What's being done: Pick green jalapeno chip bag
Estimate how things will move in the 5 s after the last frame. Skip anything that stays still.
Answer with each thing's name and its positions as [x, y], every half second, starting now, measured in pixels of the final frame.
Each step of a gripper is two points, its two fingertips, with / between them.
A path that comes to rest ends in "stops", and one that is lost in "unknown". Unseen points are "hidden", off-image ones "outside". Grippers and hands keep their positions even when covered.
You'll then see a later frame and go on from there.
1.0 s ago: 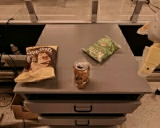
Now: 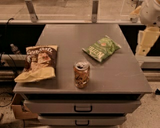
green jalapeno chip bag: [102, 49] [102, 49] [102, 49] [102, 49] [102, 49] [102, 49] [102, 49] [102, 49] [102, 50] [104, 49] [106, 45]
robot gripper: [129, 15]/[139, 57] [119, 13]/[131, 52] [112, 16]/[125, 52] [107, 23]/[122, 55] [101, 28]/[120, 58] [95, 33]/[118, 59] [91, 36]/[115, 60] [89, 41]/[111, 62] [91, 48]/[106, 62] [94, 50]/[104, 58] [95, 46]/[103, 50]

